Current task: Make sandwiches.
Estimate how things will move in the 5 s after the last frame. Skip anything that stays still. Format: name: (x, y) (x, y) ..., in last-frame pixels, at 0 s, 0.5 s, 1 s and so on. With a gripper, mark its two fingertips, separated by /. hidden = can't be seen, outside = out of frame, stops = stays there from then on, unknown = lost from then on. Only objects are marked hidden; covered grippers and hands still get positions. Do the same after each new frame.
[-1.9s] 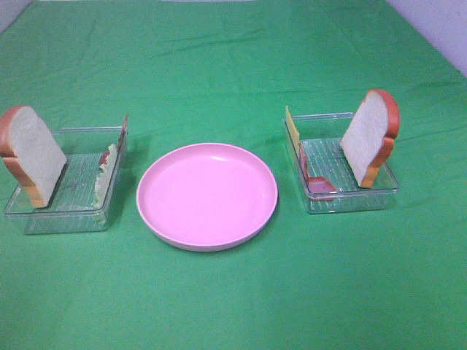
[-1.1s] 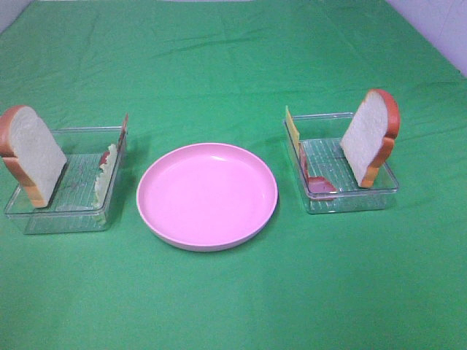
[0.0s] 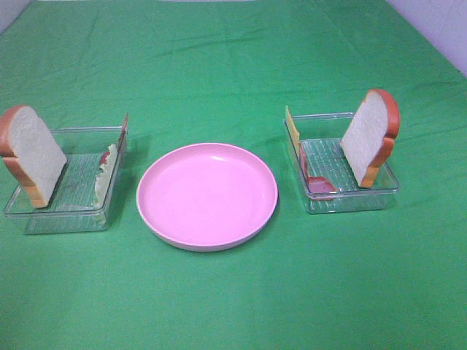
bread slice: (31, 155) (31, 155) (31, 155) (31, 155) (31, 155) (27, 140) (23, 125) (74, 81) (124, 36) (209, 110) (223, 165)
left gripper: outside outside outside outside (18, 142)/(39, 141) (9, 127)/(26, 126) (0, 112)/(12, 110) (39, 64)/(55, 58) (79, 16)/(98, 6) (176, 103)/(195, 95) (196, 155)/(215, 149)

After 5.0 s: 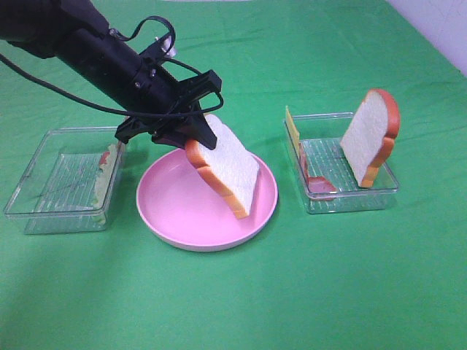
bread slice: (223, 165) (228, 174) (229, 181) (218, 188) (212, 195) stops
pale green lettuce leaf: (104, 181) (106, 181) (109, 181) (109, 182) (109, 182) (109, 182) (109, 182) (109, 182) (107, 179) (122, 163) (206, 130)
left gripper: (196, 155)/(215, 149) (200, 165)/(218, 159) (197, 171)/(220, 165) (164, 161)/(203, 154) (125, 138)/(170, 135) (94, 154)/(141, 156) (82, 165)/(127, 170) (102, 167)/(119, 169) (107, 162)/(116, 165) (128, 143)/(134, 146) (199, 109)/(206, 109)

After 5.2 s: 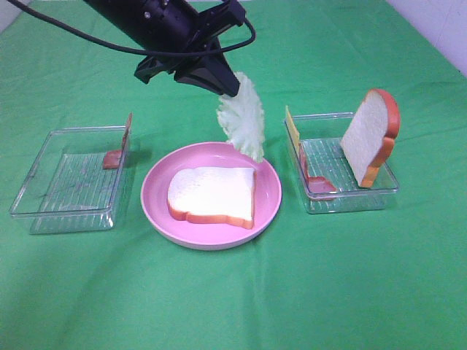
pale green lettuce leaf: (242, 117) (232, 148) (222, 179) (217, 188) (212, 194) stops
straight bacon strip: (119, 147) (119, 147) (119, 147) (119, 147) (119, 147) (119, 147) (119, 147) (119, 147) (119, 147) (119, 147) (122, 134)
left gripper: (228, 95)/(236, 95) (216, 126)/(223, 126) (204, 156)/(211, 158) (191, 159)/(216, 160) (177, 157)/(223, 157) (133, 98)/(187, 97) (93, 96)/(149, 98) (88, 114)/(137, 117) (103, 131)/(139, 133) (118, 130)/(132, 131) (123, 116)/(129, 116)

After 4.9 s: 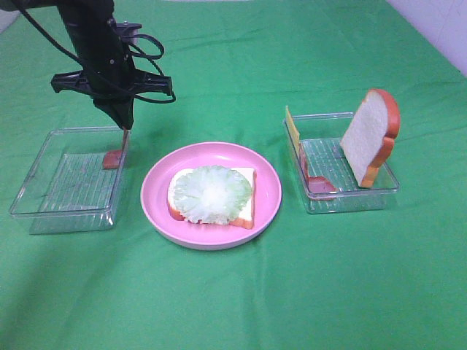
straight bacon strip: (119, 147) (131, 99) (185, 96) (249, 152) (234, 173) (220, 177) (214, 187) stops
left gripper: (124, 129)/(129, 130) (121, 79)/(128, 79) (176, 77)/(182, 76) (237, 135)/(245, 134) (207, 156)/(214, 156) (189, 154)/(198, 155) (159, 140)/(201, 153) (141, 87)/(188, 101) outside outside outside

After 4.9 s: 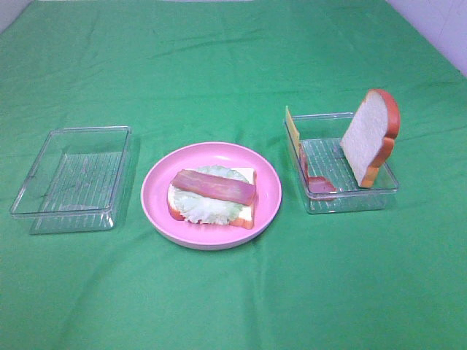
right gripper: outside outside outside outside outside outside outside outside (339, 131)/(393, 131) (286, 140)/(336, 138) (287, 159)/(326, 155)

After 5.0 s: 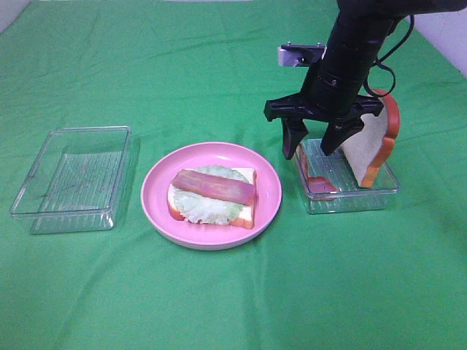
wavy bacon strip: (314, 179) (314, 179) (317, 176) (323, 155) (330, 134) (233, 141) (202, 148) (203, 154) (205, 159) (206, 165) (208, 171)
right gripper: (287, 159)/(326, 155) (292, 160)/(321, 156) (302, 162)/(316, 158) (313, 141)/(323, 138) (323, 120)/(330, 118) (231, 124)/(237, 125) (207, 124)/(217, 126) (218, 123)/(232, 124) (228, 122)/(247, 122) (239, 120)/(263, 120) (249, 119)/(278, 117)

